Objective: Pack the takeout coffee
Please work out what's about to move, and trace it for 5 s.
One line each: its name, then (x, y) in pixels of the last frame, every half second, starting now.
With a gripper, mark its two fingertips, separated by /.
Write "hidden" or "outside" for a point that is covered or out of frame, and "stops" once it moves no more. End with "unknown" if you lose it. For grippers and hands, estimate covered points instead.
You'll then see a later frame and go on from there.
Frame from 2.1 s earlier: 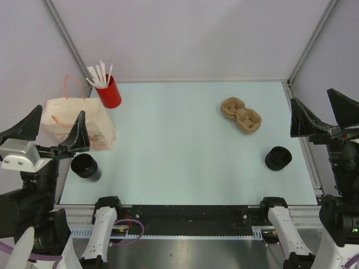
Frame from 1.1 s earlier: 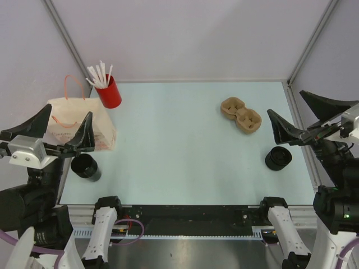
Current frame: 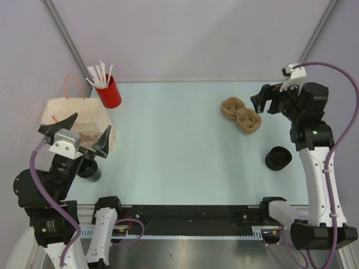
brown pulp cup carrier: (241, 115) (241, 115) (241, 115) (240, 115) (240, 115) (241, 113) (245, 108) (247, 107) stops
brown pulp cup carrier: (241, 116) (241, 116) (241, 116) (240, 116) (240, 116) (241, 114) (245, 110) (247, 108) stops
robot's left gripper: (78, 112)/(109, 123) (91, 123)/(117, 134) (94, 124)/(120, 136) (97, 125)/(122, 137) (99, 126)/(123, 138) (99, 126)/(123, 139) (99, 127)/(124, 139) (100, 127)/(124, 139) stops
robot's right gripper: (252, 97)/(271, 93) (233, 114)/(248, 113) (228, 123)/(242, 122) (234, 124)/(250, 116) (239, 124)/(255, 115) (244, 123)/(259, 113) (256, 118)/(272, 108) (265, 111)/(282, 104) (248, 114)/(263, 105) (241, 107)/(256, 99) (244, 109)/(256, 103)

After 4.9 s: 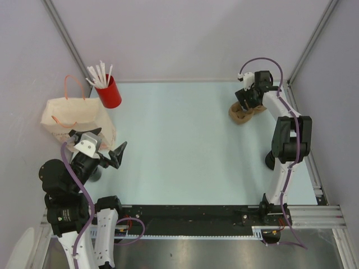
brown pulp cup carrier: (248, 107) (248, 107) (248, 107) (256, 105) (266, 104) stops
brown pulp cup carrier: (248, 108) (248, 108) (248, 108) (256, 106) (266, 105) stops
robot's right gripper: (243, 108)/(256, 102) (246, 109)/(255, 105) (247, 108)/(253, 105) (254, 106)/(260, 103) (266, 104)/(273, 103) (265, 104)/(271, 103) (263, 104)/(273, 101) (265, 102)/(269, 101) (261, 101)/(273, 98) (263, 101)/(273, 99) (263, 103)/(271, 102)

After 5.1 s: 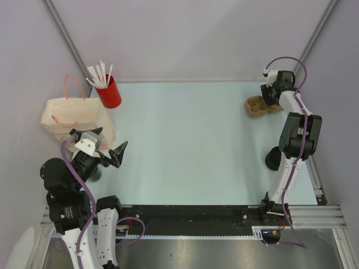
brown pulp cup carrier: (265, 104) (265, 104) (265, 104) (266, 104) (267, 102) (269, 98) (265, 99) (262, 99) (260, 100) stops
robot's right gripper: (264, 103)/(270, 102) (261, 104)/(273, 101) (263, 104)/(272, 102) (264, 104)/(271, 103) (266, 103)/(272, 102) (268, 97)/(274, 96) (262, 99)/(269, 98) (259, 99)/(265, 98) (256, 101)/(265, 99) (251, 103)/(264, 99) (250, 103)/(263, 99)

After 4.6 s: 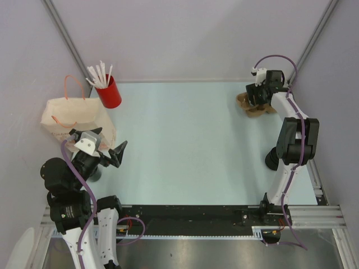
brown pulp cup carrier: (258, 101) (258, 101) (258, 101) (258, 101) (258, 101) (258, 101) (258, 99) (257, 97) (253, 100) (249, 108) (246, 112)
robot's left gripper: (103, 127)/(126, 139) (102, 127)/(126, 139) (102, 127)/(125, 139) (102, 127)/(125, 139) (102, 127)/(125, 139) (102, 127)/(125, 138) (102, 127)/(125, 138) (101, 127)/(125, 138) (75, 114)/(104, 123) (80, 111)/(104, 119) (84, 111)/(105, 117)
robot's right gripper: (249, 103)/(262, 99) (251, 103)/(263, 99) (252, 95)/(263, 92) (249, 100)/(261, 97) (250, 102)/(262, 99) (252, 104)/(261, 102) (253, 103)/(260, 102) (258, 90)/(265, 88) (252, 105)/(259, 102) (245, 112)/(252, 109) (241, 117)/(248, 114)

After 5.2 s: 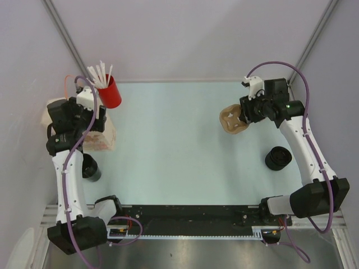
paper bag with orange handles: (80, 124) (82, 123) (83, 128) (117, 120) (159, 126) (160, 138) stops
brown pulp cup carrier: (245, 113) (245, 114) (245, 114) (245, 113) (252, 109) stops
robot's left gripper: (87, 113)/(105, 118) (99, 114)/(105, 116) (106, 113)/(106, 113) (134, 106)/(134, 106) (173, 134)/(173, 134) (160, 124)/(166, 143) (138, 89)/(156, 110) (137, 89)/(152, 104) (139, 93)/(150, 105) (137, 100)/(144, 108) (143, 105)/(143, 105)
robot's right gripper: (240, 118)/(247, 115) (240, 119)/(247, 115) (239, 119)/(246, 116) (240, 118)/(247, 114) (248, 115)/(255, 112) stops

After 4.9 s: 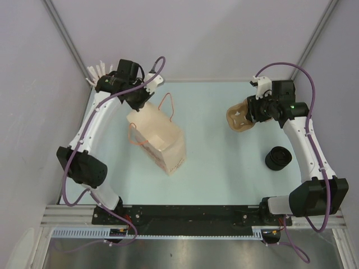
paper bag with orange handles: (159, 138) (167, 134) (175, 135) (183, 134) (185, 131) (185, 131) (185, 131) (185, 131) (185, 132) (185, 133) (185, 136)
brown pulp cup carrier: (251, 110) (254, 110) (257, 109) (260, 108) (262, 108) (260, 106) (235, 80) (199, 90) (185, 111) (185, 120) (185, 123)
robot's left gripper: (143, 106)/(143, 106) (158, 99)/(158, 99) (187, 104)/(187, 104) (201, 99)/(202, 104) (201, 79)/(207, 101) (138, 56)/(160, 75) (125, 104)/(144, 118) (115, 104)/(136, 116) (114, 107)/(135, 118) stops
robot's right gripper: (247, 117)/(254, 114) (248, 117)/(255, 114) (253, 115)/(261, 113) (255, 115)/(263, 113) (259, 114)/(267, 113) (257, 113)/(265, 111) (244, 72)/(252, 67) (185, 99)/(189, 91) (188, 110)/(191, 102) (187, 119)/(189, 111) (188, 128)/(189, 120)

